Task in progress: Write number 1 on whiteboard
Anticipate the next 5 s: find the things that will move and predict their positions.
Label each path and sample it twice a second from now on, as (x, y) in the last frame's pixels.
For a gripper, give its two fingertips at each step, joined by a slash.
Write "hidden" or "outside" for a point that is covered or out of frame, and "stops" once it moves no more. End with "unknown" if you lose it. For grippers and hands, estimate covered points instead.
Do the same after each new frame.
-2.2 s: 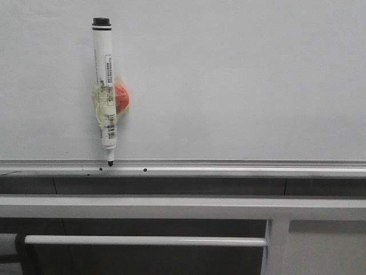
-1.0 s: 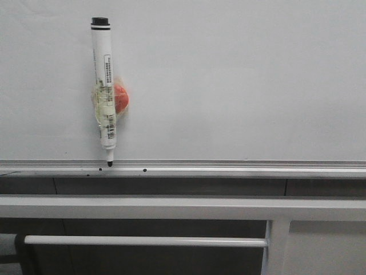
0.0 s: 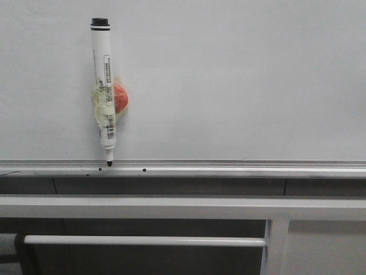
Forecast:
left gripper: outside outside outside outside outside outside outside outside (58, 135)/(6, 132) (98, 158)/(44, 150) (130, 163)/(75, 155)

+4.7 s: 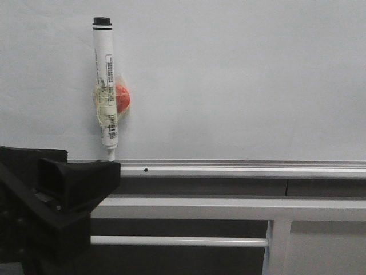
white marker with taped red magnet: (106, 92) (106, 92) (106, 92) (106, 92) (110, 89) (162, 84) (236, 93) (292, 146) (227, 144) (162, 143) (172, 108)
left gripper: (117, 173)/(63, 162) (138, 157)/(83, 150) (140, 148)/(84, 144) (138, 138)/(85, 136) (130, 135)/(107, 132) (173, 134)/(148, 126) (238, 151)/(209, 137) (276, 221)/(243, 192) (202, 195)/(183, 169) (128, 169)/(124, 146) (144, 139)/(140, 116)

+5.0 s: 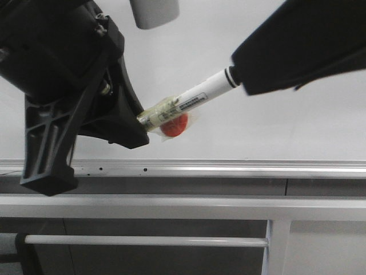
white marker with taped red magnet: (172, 108) (170, 87) (174, 88) (178, 89) (199, 56) (249, 23) (346, 62) (327, 44) (331, 27) (339, 5) (327, 64)
left gripper: (144, 139)/(140, 116) (143, 122)/(138, 96) (147, 124)/(142, 97) (151, 126)/(146, 97) outside outside outside outside outside outside outside
right gripper: (240, 77)/(254, 60) (185, 80)/(200, 62) (189, 79)/(202, 64) (192, 77)/(203, 66) (222, 44)/(233, 38) (260, 0)/(272, 0) outside (365, 33)/(365, 24) outside outside (356, 77)/(363, 68)

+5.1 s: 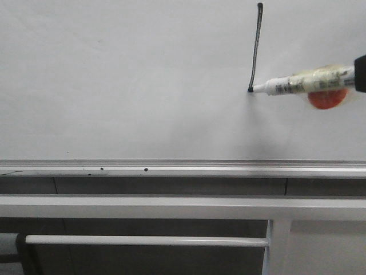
white marker with taped red magnet: (324, 80) (315, 110) (312, 184) (288, 108) (277, 108) (255, 61) (218, 58) (218, 56) (220, 62) (217, 59) (217, 57)
left gripper: outside outside outside (63, 176)/(55, 102) (136, 165)/(119, 97) (173, 176)/(156, 112) (192, 143)/(172, 83) (190, 140)/(170, 86) (185, 131)/(172, 95) (183, 123)/(167, 93) (182, 123)/(166, 93)
right gripper: (356, 77)/(363, 68) (342, 109)/(350, 99) (359, 179)/(360, 154) (328, 81)/(334, 68) (308, 73)/(320, 64) (293, 18)/(313, 32) (256, 16)/(278, 32) (254, 15)/(276, 29) (252, 24)/(276, 37) (248, 21)/(273, 35) outside

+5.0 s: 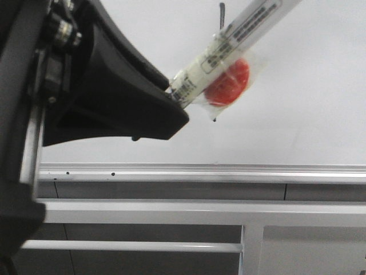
white marker with taped red magnet: (217, 57) (158, 59) (100, 61) (10, 58) (3, 64) (4, 70) (24, 65) (46, 63) (64, 70) (75, 69) (73, 70)
left gripper: (182, 123)/(166, 93) (133, 131)/(115, 105) (84, 139)/(64, 117) (9, 144)/(0, 133) (2, 139)/(0, 131) (11, 140)/(0, 135) (35, 130)/(12, 125) (59, 125)/(31, 120) (78, 130)/(51, 125) (90, 127)/(63, 123) (91, 125)/(64, 121)

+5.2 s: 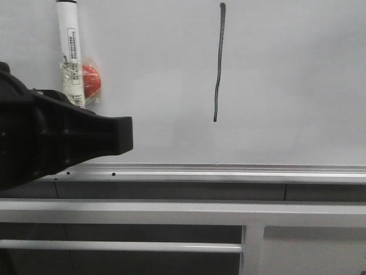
left gripper: (91, 124)/(64, 120) (97, 124)/(59, 120) (102, 124)/(54, 119) (105, 124)/(51, 119) outside outside outside outside outside outside outside

